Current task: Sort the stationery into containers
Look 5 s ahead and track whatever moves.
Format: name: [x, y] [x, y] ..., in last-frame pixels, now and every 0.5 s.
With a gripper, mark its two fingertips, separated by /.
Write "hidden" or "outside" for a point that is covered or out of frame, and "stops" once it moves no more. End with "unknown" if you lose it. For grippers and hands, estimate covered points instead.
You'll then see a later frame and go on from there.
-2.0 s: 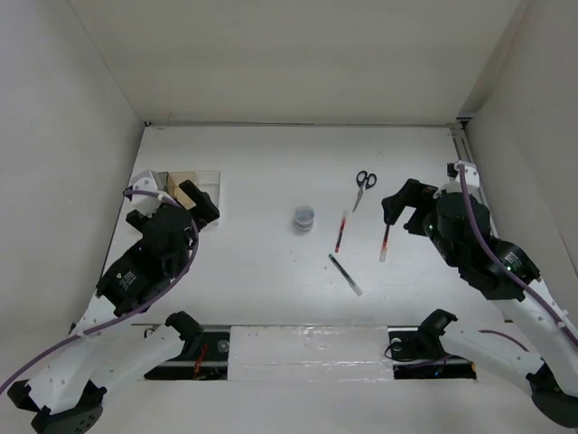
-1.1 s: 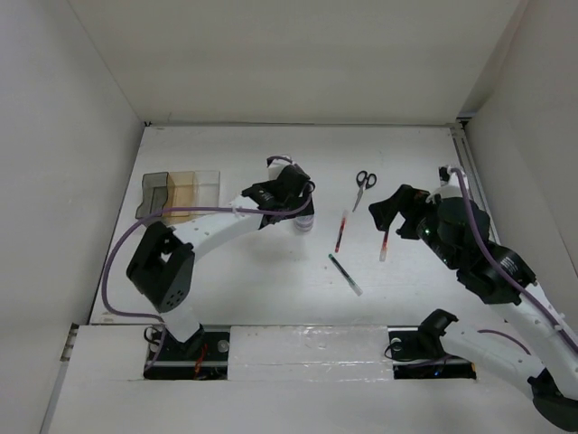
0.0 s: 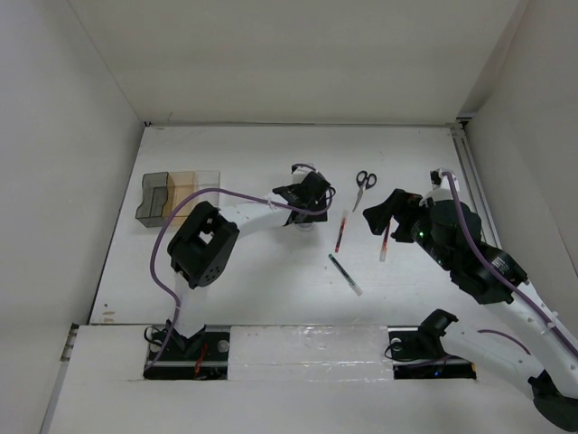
small round clear jar: [304, 218] [302, 217] [233, 172] [173, 160] [178, 178] [181, 187] [182, 195] stops
robot's left gripper: [293, 216]/[318, 215] [294, 216]/[311, 215] [203, 140]/[219, 129] [168, 160]/[182, 148] [171, 182]/[184, 171] [171, 191]/[184, 181] [168, 196]/[190, 179] [168, 186]/[193, 167] [173, 182]/[204, 164] [161, 190]/[191, 168] [167, 188]/[197, 168]
robot's right gripper: [365, 210]/[394, 213] [365, 210]/[394, 213] [360, 210]/[389, 213] [348, 215]/[375, 215] [341, 217]/[367, 216] [336, 219]/[361, 217] [332, 220]/[358, 218] [330, 214]/[358, 213] [368, 166]/[395, 178] [378, 181]/[399, 190] [379, 181]/[398, 188]

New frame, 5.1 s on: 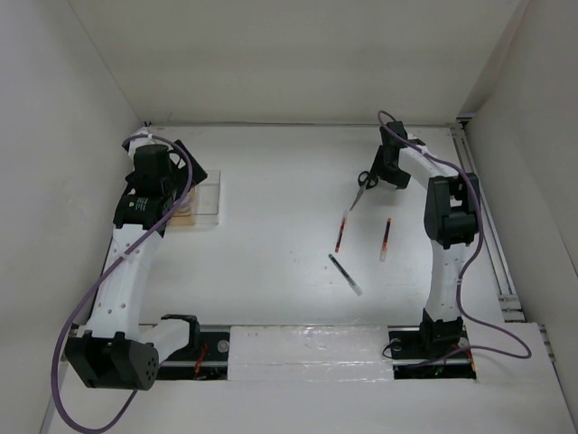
black-handled scissors: [364, 188] [367, 189] [364, 190] [358, 183] [322, 172] [277, 179] [259, 174] [245, 175] [246, 177] [247, 178] [221, 171]
robot's left gripper: [167, 189]/[198, 169] [168, 188]/[199, 169] [172, 188]/[203, 170] [224, 176]/[252, 166] [250, 164]/[271, 159] [251, 169]/[272, 165] [250, 171]/[271, 166] [261, 173]/[263, 173] [260, 177]/[262, 177] [256, 176]/[261, 175] [251, 172]/[253, 171]
robot's right gripper: [379, 181]/[399, 187] [382, 185]/[387, 186] [383, 185]/[383, 185] [375, 183]/[375, 183] [350, 161]/[350, 161] [293, 163]/[293, 163] [271, 156]/[271, 156] [260, 157]/[260, 157] [262, 161]/[262, 161] [264, 161]/[264, 161] [254, 167]/[275, 163]

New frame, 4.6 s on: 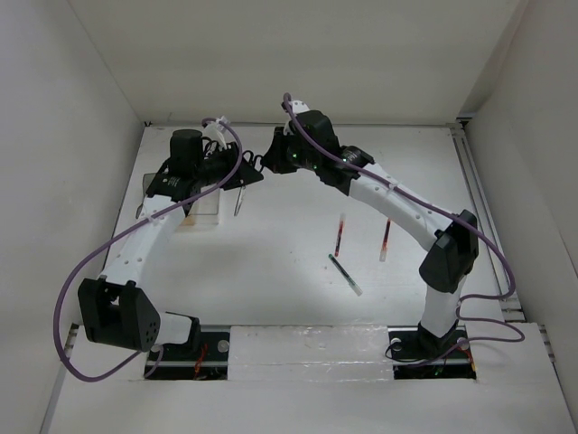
black-handled scissors: [247, 178] [216, 170] [186, 162] [162, 159] [146, 170] [135, 180] [129, 180] [138, 176] [145, 184] [148, 190] [149, 192]
robot's left gripper: [257, 176]/[260, 175] [240, 166]/[243, 166] [192, 155]/[194, 154] [166, 145]/[169, 145] [165, 164]/[168, 164] [149, 173]/[151, 172] [132, 174]/[134, 173] [141, 169]/[143, 168] [148, 177]/[149, 176] [149, 180]/[151, 179] [150, 183]/[152, 182]
robot's right gripper: [263, 161]/[263, 161] [257, 171]/[284, 167] [304, 190]/[330, 185] [324, 220]/[348, 213] [325, 229]/[348, 219] [320, 238]/[342, 227] stops

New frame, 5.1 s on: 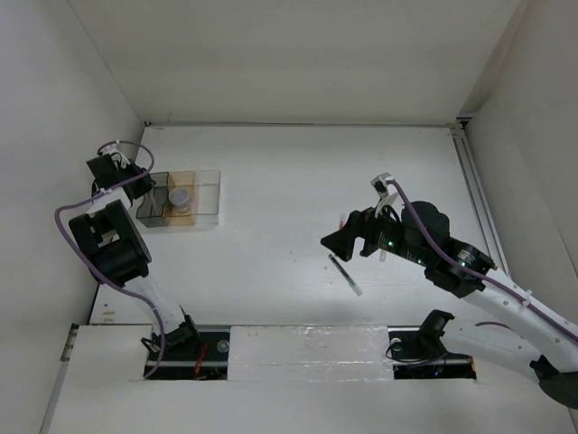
orange pen: [386, 240] [386, 240] [386, 240] [386, 240] [386, 240] [386, 240] [386, 240] [386, 240] [386, 240] [348, 231] [304, 225]
robot's left gripper: [151, 183]/[153, 182] [152, 183]/[156, 181] [154, 186]/[159, 183] [140, 164]/[146, 161] [209, 172]/[232, 174] [227, 209]/[255, 209] [220, 211]/[252, 210] [222, 215]/[253, 213] [220, 214]/[251, 212] [227, 214]/[257, 215] [262, 208]/[282, 214]
robot's right gripper: [321, 239]/[343, 227] [321, 239]/[343, 227] [321, 239]/[343, 227] [321, 239]/[343, 227] [319, 227]/[347, 223] [346, 202]/[376, 210] [375, 208]/[400, 225] [381, 229]/[399, 240] [383, 240]/[390, 243] [373, 235]/[373, 235] [296, 231]/[296, 231]

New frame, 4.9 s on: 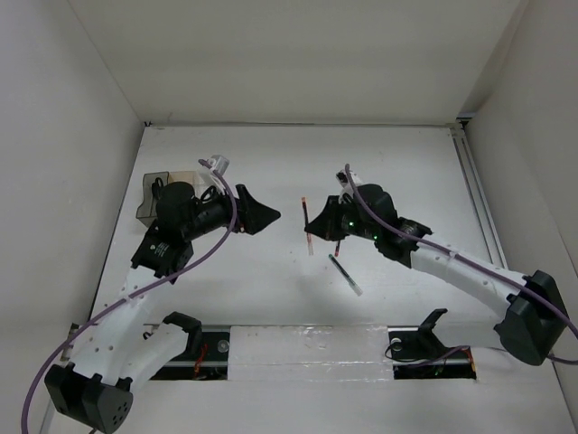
orange pen: [307, 226] [289, 219] [271, 212] [250, 196] [219, 184] [205, 181] [208, 185] [213, 192] [218, 198] stops
robot's left gripper: [258, 206]/[279, 212] [268, 212]/[284, 217] [272, 211]/[278, 213] [253, 178]/[254, 178] [203, 172]/[205, 171] [204, 171]/[206, 171] [205, 174]/[208, 173] [198, 183]/[211, 179] [176, 158]/[209, 146] [150, 163]/[181, 140] [156, 168]/[187, 145]
robot's right gripper: [307, 227]/[307, 227] [274, 232]/[274, 232] [269, 235]/[269, 235] [263, 237]/[272, 227] [292, 238]/[305, 229] [316, 243]/[330, 234] [314, 246]/[329, 237] [313, 246]/[328, 237] [326, 223]/[353, 228] [333, 237]/[353, 241] [334, 237]/[339, 238]

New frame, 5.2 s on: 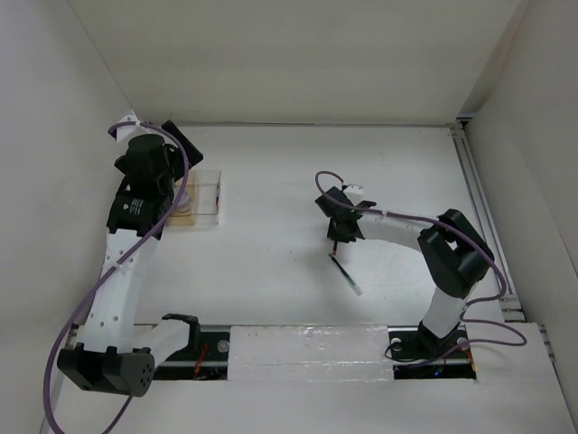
red pen: [337, 235] [315, 210] [278, 194] [265, 188] [250, 185] [216, 176] [198, 189] [201, 190] [206, 194] [209, 198] [209, 199]
robot's left gripper: [159, 167]/[191, 145] [220, 161]/[248, 154] [255, 169]/[270, 169] [261, 172]/[266, 171] [255, 170]/[257, 169] [209, 163]/[211, 162] [188, 178]/[190, 177] [195, 178]/[197, 177] [202, 184]/[204, 183] [197, 188]/[212, 181] [172, 161]/[203, 147]
robot's right gripper: [337, 237]/[337, 237] [316, 213]/[316, 213] [275, 199]/[275, 199] [265, 191]/[265, 191] [255, 197]/[267, 192] [283, 216]/[301, 209] [304, 223]/[323, 215] [306, 225]/[326, 217] [309, 225]/[328, 217] [310, 226]/[330, 218] [328, 251]/[356, 252]

